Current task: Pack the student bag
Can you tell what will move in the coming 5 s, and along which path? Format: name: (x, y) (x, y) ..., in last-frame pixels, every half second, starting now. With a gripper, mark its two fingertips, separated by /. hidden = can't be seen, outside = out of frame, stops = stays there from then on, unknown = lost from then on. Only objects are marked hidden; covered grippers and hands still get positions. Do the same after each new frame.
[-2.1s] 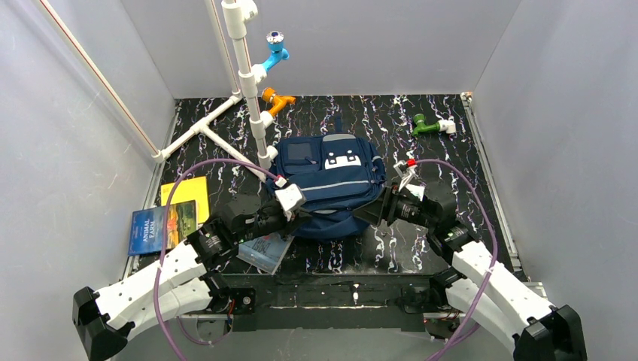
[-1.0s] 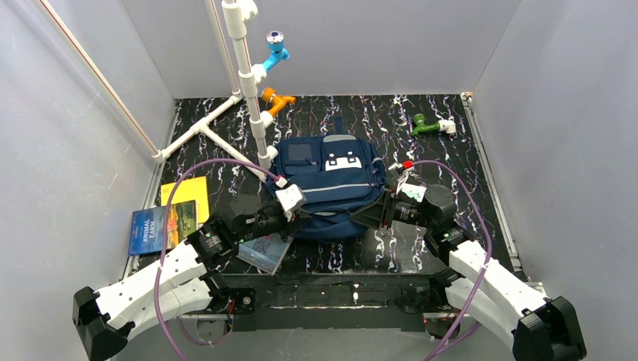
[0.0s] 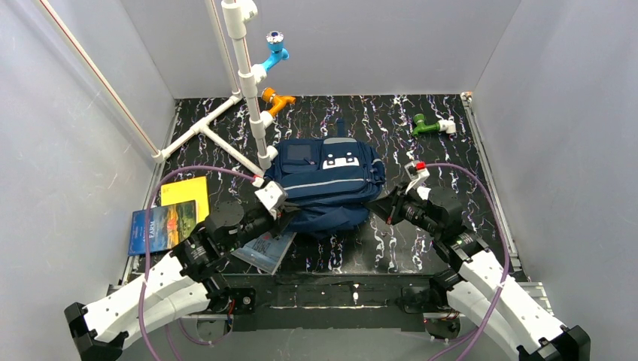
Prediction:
navy blue backpack: (325, 185) (324, 184) (326, 183) (326, 182) (329, 171) (331, 159) (330, 148) stops
dark blue Nineteen Eighty-Four book: (270, 237) (270, 237) (270, 237) (270, 237) (270, 237) (270, 237) (270, 237) (270, 236) (270, 235) (273, 232) (279, 228)
left gripper: (301, 206)/(299, 210) (292, 202)/(291, 207) (299, 203)/(297, 208) (314, 209)/(311, 213) (309, 204)/(308, 212) (304, 199)/(306, 210) (284, 200)/(289, 219) (269, 224)/(272, 243) (262, 242)/(268, 253) (261, 238)/(264, 254) (256, 228)/(260, 248)
right gripper: (366, 203)/(368, 207) (384, 192)/(386, 196) (380, 189)/(383, 195) (349, 196)/(355, 207) (355, 190)/(360, 197) (360, 183)/(365, 188) (356, 175)/(362, 183) (332, 168)/(342, 192) (311, 177)/(321, 203) (310, 179)/(319, 206) (299, 200)/(308, 224)

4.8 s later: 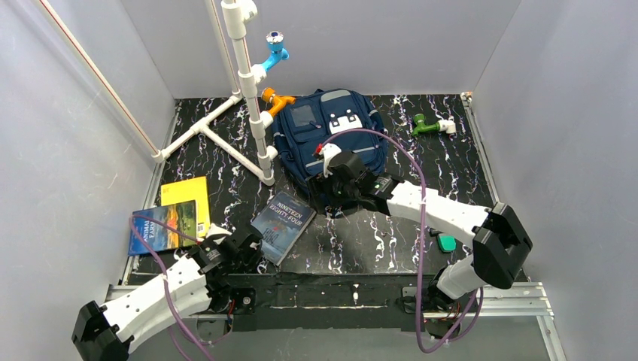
dark blue Nineteen Eighty-Four book: (279, 228) (279, 227) (278, 225) (278, 224) (278, 222) (281, 221) (285, 222) (291, 224) (294, 226) (290, 231) (298, 227)
left gripper: (261, 235)/(261, 255) (250, 218)/(258, 238) (225, 204)/(244, 228) (200, 202)/(227, 232) (205, 202)/(233, 234) (215, 204)/(241, 233) (231, 210)/(250, 233) (263, 216)/(260, 236) (279, 216)/(268, 232) (284, 220)/(274, 233) (292, 218)/(285, 227)
right gripper: (308, 182)/(318, 208) (287, 223)/(295, 244) (270, 250)/(276, 269) (266, 247)/(269, 271) (266, 243)/(269, 268) (272, 242)/(273, 267) (281, 242)/(281, 265) (286, 234)/(292, 253) (289, 232)/(299, 250) (292, 235)/(303, 252) (318, 217)/(326, 234)

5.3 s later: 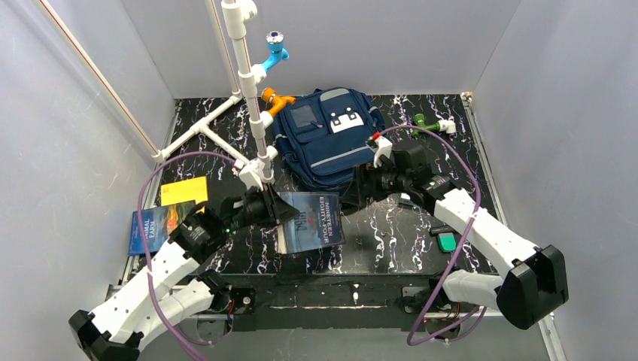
dark blue Nineteen Eighty-Four book: (310, 221) (320, 207) (324, 205) (340, 202) (431, 185) (447, 187) (444, 191) (439, 193) (425, 196) (397, 201) (372, 203)
left gripper: (299, 211)/(293, 217) (304, 198)/(298, 203) (308, 195)/(301, 200) (316, 191)/(309, 197) (350, 190)/(338, 205) (369, 180)/(357, 193) (372, 174)/(361, 184) (367, 173)/(359, 180) (359, 173)/(354, 177) (356, 163)/(351, 166) (349, 150)/(344, 152)
right gripper: (344, 195)/(347, 212) (341, 204)/(349, 209) (343, 205)/(350, 208) (357, 200)/(363, 204) (432, 191)/(437, 196) (446, 194)/(451, 199) (444, 197)/(449, 202) (440, 198)/(445, 203) (429, 198)/(434, 204) (405, 198)/(410, 205) (383, 199)/(389, 205)

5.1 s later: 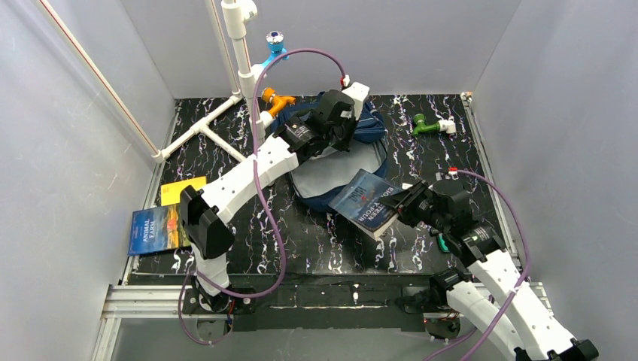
navy blue backpack: (334, 152) (338, 159) (341, 165) (343, 170) (342, 175) (343, 177) (344, 180) (345, 182) (343, 182) stops
dark blue Nineteen Eighty-Four book: (368, 203) (360, 189) (360, 176) (352, 166) (351, 169) (351, 180) (352, 189) (353, 190) hidden hidden hidden
left gripper: (348, 148)/(343, 150) (355, 153)/(350, 155) (356, 154)/(351, 156) (357, 156)/(352, 158) (358, 157)/(353, 159) (359, 164)/(354, 166) (358, 170)/(354, 172) (357, 175)/(352, 177) (352, 178)/(347, 180) (348, 176)/(343, 178) (322, 181)/(324, 202)
right gripper: (379, 199)/(385, 205) (373, 186)/(379, 192) (371, 178)/(376, 184) (361, 169)/(366, 176) (356, 170)/(361, 179) (358, 178)/(365, 190) (361, 185)/(369, 200) (363, 188)/(370, 201) (358, 183)/(368, 196) (369, 193)/(382, 207) (377, 184)/(387, 200)

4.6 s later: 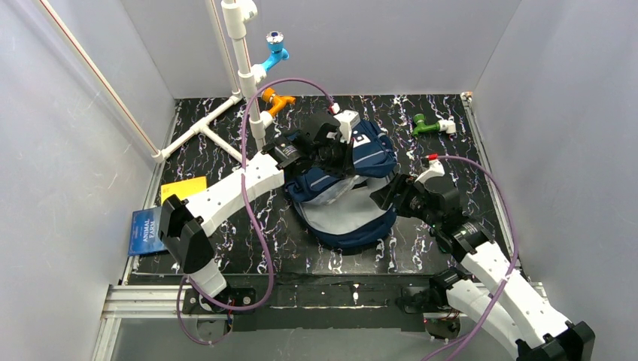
colourful Animal Farm book: (163, 227) (163, 227) (163, 227) (163, 227) (163, 227) (163, 227) (163, 227) (163, 225) (165, 218) (186, 212) (199, 214)
left gripper: (348, 176)/(343, 178) (318, 182)/(321, 206) (268, 182)/(280, 214) (222, 189)/(235, 210) (202, 202)/(208, 218) (182, 202)/(188, 223) (169, 208)/(177, 227) (170, 217)/(176, 232) (169, 213)/(175, 227) (182, 204)/(187, 216) (193, 208)/(195, 217)
right gripper: (371, 194)/(384, 208) (378, 183)/(388, 198) (375, 178)/(384, 192) (364, 179)/(374, 191) (354, 180)/(365, 191) stops

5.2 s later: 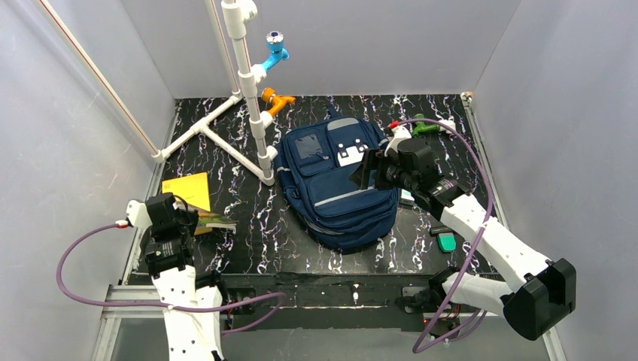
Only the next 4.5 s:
colourful Animal Farm book: (200, 216) (218, 204) (259, 205) (278, 212) (289, 217) (292, 221) (295, 224) (308, 220) (340, 205) (385, 191)
left gripper: (194, 211)/(196, 219) (211, 204)/(208, 211) (244, 205)/(240, 210) (262, 209)/(257, 214) (270, 211)/(265, 216) (273, 209)/(266, 216) (275, 207)/(267, 216) (266, 194)/(270, 211) (248, 176)/(269, 203) (279, 178)/(295, 209)
right gripper: (351, 178)/(362, 188) (342, 185)/(356, 194) (316, 208)/(334, 214) (304, 202)/(321, 206) (300, 191)/(312, 193) (300, 199)/(310, 200) (301, 206)/(309, 206) (312, 205)/(318, 205) (343, 192)/(349, 194) (389, 181)/(394, 187)

